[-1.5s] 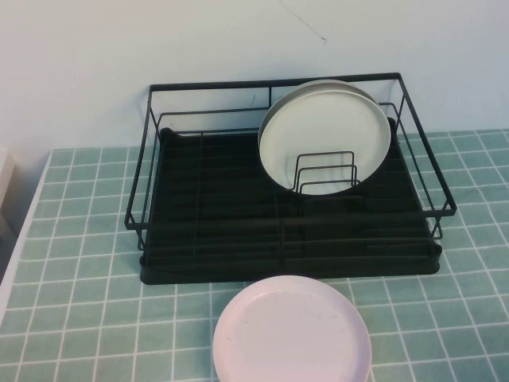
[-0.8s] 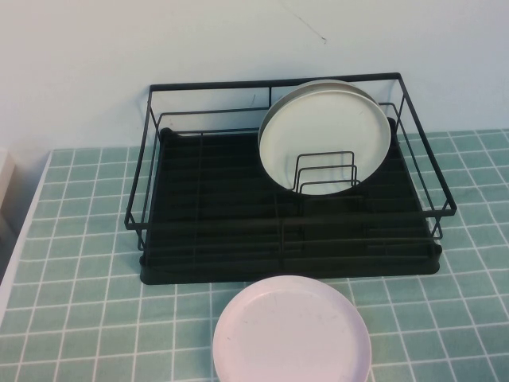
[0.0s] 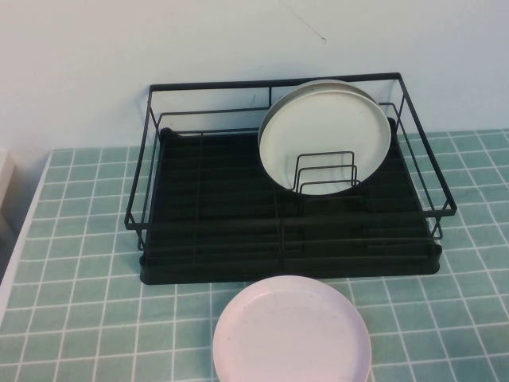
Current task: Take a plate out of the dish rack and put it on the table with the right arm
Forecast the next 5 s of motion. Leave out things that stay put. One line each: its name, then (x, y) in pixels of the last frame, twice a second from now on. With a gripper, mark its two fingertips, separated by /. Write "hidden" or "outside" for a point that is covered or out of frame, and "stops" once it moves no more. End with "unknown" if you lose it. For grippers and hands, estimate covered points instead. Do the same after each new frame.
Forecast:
white plate: (325, 142) (325, 142) (325, 142) (325, 142) (325, 142) (325, 142) (325, 142) (325, 142) (328, 128) (333, 103) (333, 120)
robot's right gripper: outside outside outside (455, 80)/(455, 80) (376, 94)/(381, 63) (343, 114)/(348, 82) (343, 106)/(349, 77) (341, 117)/(347, 90) (340, 94)/(341, 91) (350, 18)/(352, 14) (427, 93)/(430, 90)

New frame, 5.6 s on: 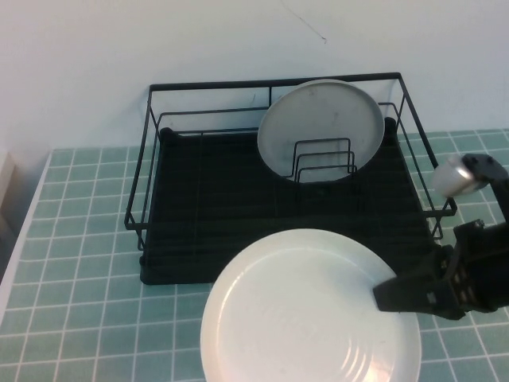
white plate: (311, 337) (312, 331) (304, 321) (294, 319) (289, 319) (293, 340) (293, 345) stops
robot's right gripper: (380, 289)/(382, 288) (381, 295)/(384, 294) (355, 282)/(358, 281) (343, 282)/(344, 281) (340, 281)/(343, 279) (338, 298)/(352, 280) (391, 248)/(391, 246) outside outside outside outside

